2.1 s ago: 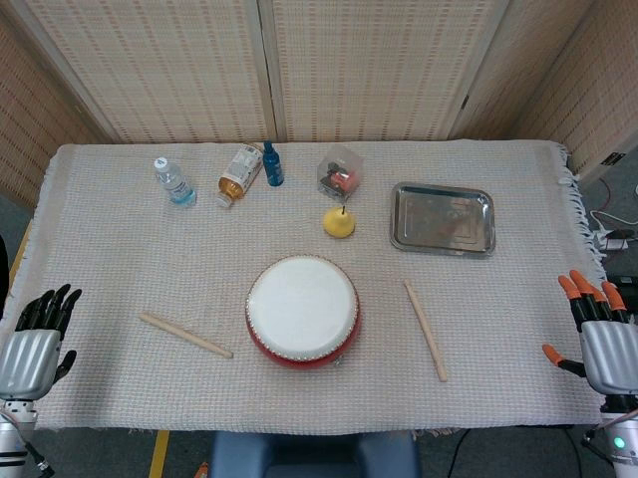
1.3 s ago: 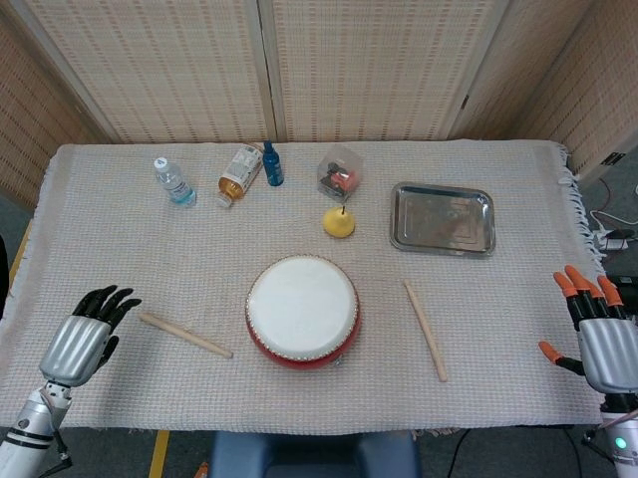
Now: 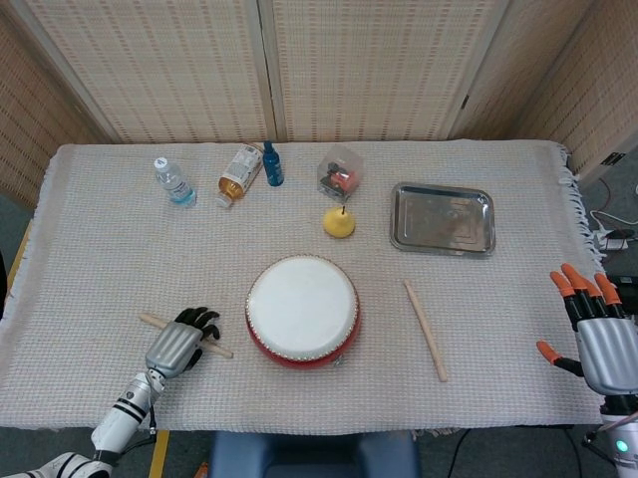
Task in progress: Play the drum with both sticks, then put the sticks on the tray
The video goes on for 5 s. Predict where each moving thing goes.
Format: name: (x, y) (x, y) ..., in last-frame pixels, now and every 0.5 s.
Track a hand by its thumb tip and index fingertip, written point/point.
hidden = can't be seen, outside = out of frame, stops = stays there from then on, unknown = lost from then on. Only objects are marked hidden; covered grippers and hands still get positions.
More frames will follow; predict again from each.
wooden drumstick: (185, 336) (185, 336) (185, 336) (196, 326) (189, 326) (170, 325) (164, 328) (161, 329) (159, 325) (171, 336) (175, 340)
left robot hand: (200, 351)/(217, 337) (202, 350)/(218, 338) (204, 349)/(217, 344) (201, 348)/(211, 349) (193, 346)/(203, 344) (168, 344)/(178, 333) (158, 336)/(158, 327) (152, 330)/(147, 321) (157, 323)/(152, 316) (172, 320)/(169, 311) (184, 334)/(182, 324)

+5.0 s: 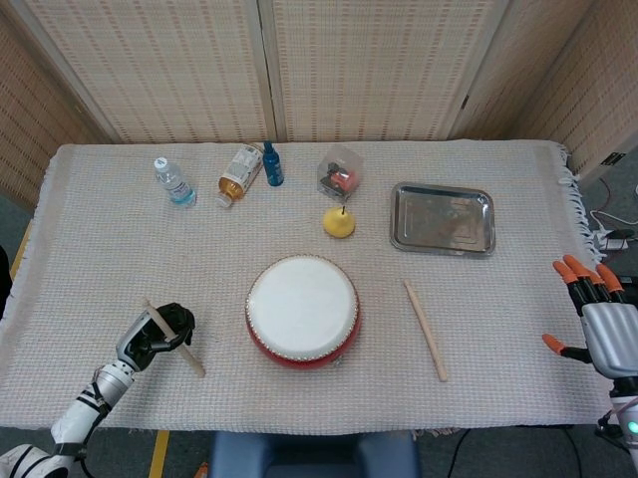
wooden drumstick: (175, 340) (176, 341) (177, 342) (177, 345) (176, 353) (174, 363) (176, 365) (181, 366) (167, 353) (168, 321) (178, 306)
left robot hand: (184, 334)/(182, 324) (189, 338)/(186, 329) (195, 345)/(190, 336) (203, 354)/(193, 348) (206, 370)/(193, 363) (207, 390)/(192, 380) (210, 395)/(192, 382) (206, 384)/(190, 382) (189, 361)/(175, 366) (170, 326)/(158, 328) (159, 309)/(152, 311)
right robot hand: (544, 336)/(554, 263) (542, 337)/(552, 264) (542, 337)/(553, 264) (542, 337)/(554, 264) (542, 336)/(554, 263) (540, 335)/(552, 262) (540, 334)/(551, 261) (539, 332)/(550, 260) (528, 337)/(533, 265) (465, 357)/(455, 290) (425, 355)/(410, 294)

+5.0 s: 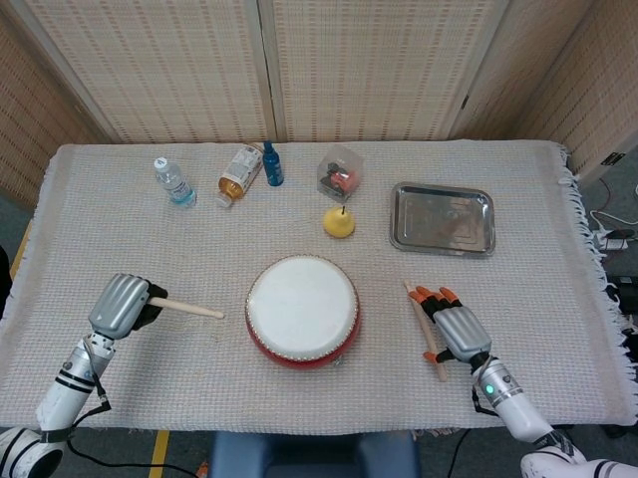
wooden drumstick: (178, 306) (178, 307) (178, 308) (177, 309) (176, 311) (176, 313) (174, 314) (172, 313) stops
wooden drumstick: (426, 331) (437, 324) (445, 319) (442, 322) (437, 329) (433, 337) (432, 333) (436, 319) (449, 298) (450, 290) (438, 288)
right robot hand: (425, 355)/(410, 294) (443, 346)/(431, 290) (449, 329)/(440, 287) (430, 319)/(421, 298) (420, 329)/(413, 314) (417, 336)/(413, 322) (415, 336)/(411, 325) (423, 324)/(421, 314) (446, 299)/(446, 286) (454, 285)/(437, 264) (445, 284)/(424, 266)

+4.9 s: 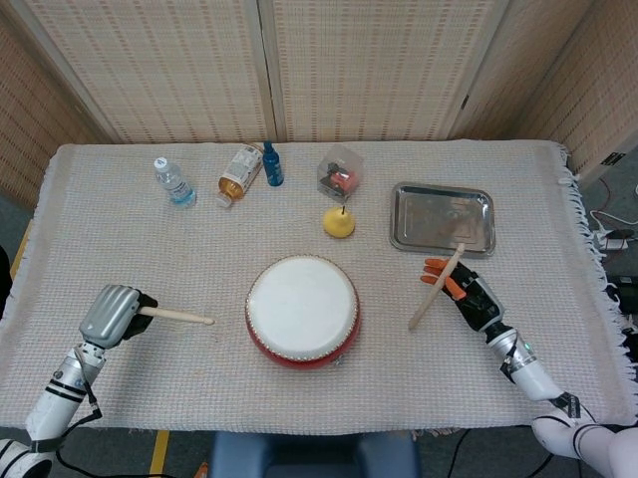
wooden drumstick: (167, 314) (166, 315) (165, 316) (165, 318) (166, 320) (164, 319) (169, 316) (187, 302) (209, 297) (218, 289) (227, 301)
wooden drumstick: (438, 286) (441, 295) (435, 300) (428, 301) (430, 302) (420, 301) (417, 298) (398, 281) (384, 263) (383, 274) (378, 264)
left robot hand: (153, 317)/(145, 319) (152, 318)/(145, 320) (151, 319)/(144, 321) (151, 321)/(144, 323) (151, 322)/(145, 324) (149, 321)/(142, 323) (153, 317)/(146, 318) (169, 303)/(162, 304) (197, 297)/(190, 298) (207, 291)/(200, 292) (217, 301)/(210, 302)
right robot hand: (447, 280)/(426, 262) (439, 294)/(419, 277) (423, 311)/(406, 295) (406, 320)/(395, 313) (398, 327)/(403, 323) (397, 316)/(408, 324) (403, 310)/(415, 318) (404, 287)/(415, 295) (387, 267)/(398, 274) (387, 277)/(397, 284) (381, 268)/(392, 275)

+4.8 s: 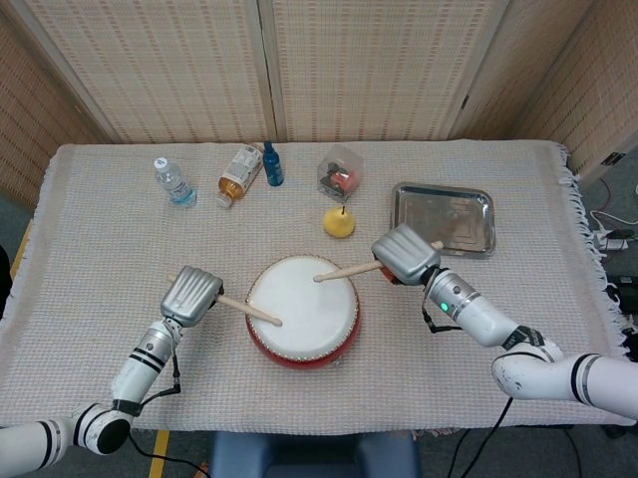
wooden drumstick: (226, 301) (227, 301) (221, 289) (224, 290) (227, 293) (224, 287) (228, 294) (228, 294) (224, 287) (210, 280) (191, 272)
wooden drumstick: (379, 264) (377, 265) (379, 273) (382, 273) (379, 270) (381, 275) (378, 272) (373, 267) (373, 271) (381, 269) (420, 240)
left robot hand: (216, 301)/(209, 302) (217, 301)/(210, 302) (208, 291)/(201, 292) (211, 292)/(204, 293) (216, 294)/(208, 295) (213, 288)/(205, 289) (217, 294)/(209, 295) (217, 294)/(209, 295) (212, 289)/(204, 290) (196, 283)/(188, 284) (175, 278)/(167, 279)
right robot hand: (382, 268)/(393, 275) (380, 269)/(391, 276) (383, 277)/(394, 283) (384, 276)/(395, 283) (382, 273)/(393, 280) (384, 279)/(395, 285) (381, 275)/(392, 282) (376, 271)/(387, 278) (376, 275)/(387, 282) (383, 273)/(394, 279) (421, 246)/(432, 252)

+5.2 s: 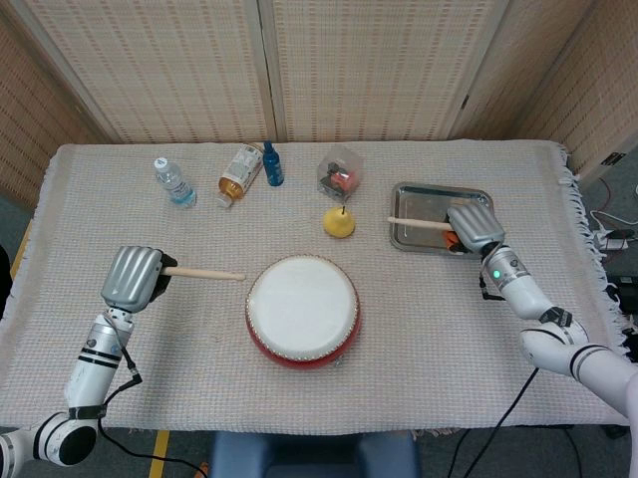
wooden drumstick: (185, 272) (174, 270) (165, 267) (176, 269) (208, 272) (245, 278) (261, 276) (267, 273) (270, 272) stops
wooden drumstick: (443, 226) (452, 235) (442, 242) stops
left robot hand: (169, 278)/(161, 279) (158, 276)/(151, 277) (151, 274)/(143, 275) (159, 275)/(151, 276) (192, 275)/(184, 277) (233, 280)/(225, 281) (251, 278)/(243, 279) (256, 276)/(248, 277) stops
right robot hand: (444, 232)/(454, 238) (454, 247)/(455, 239) (449, 248)/(445, 202) (441, 244)/(433, 195) (406, 261)/(391, 213) (353, 273)/(341, 236) (297, 293)/(291, 263) (291, 285)/(289, 260) (284, 289)/(283, 266) (281, 282)/(279, 268) (280, 280)/(279, 269)

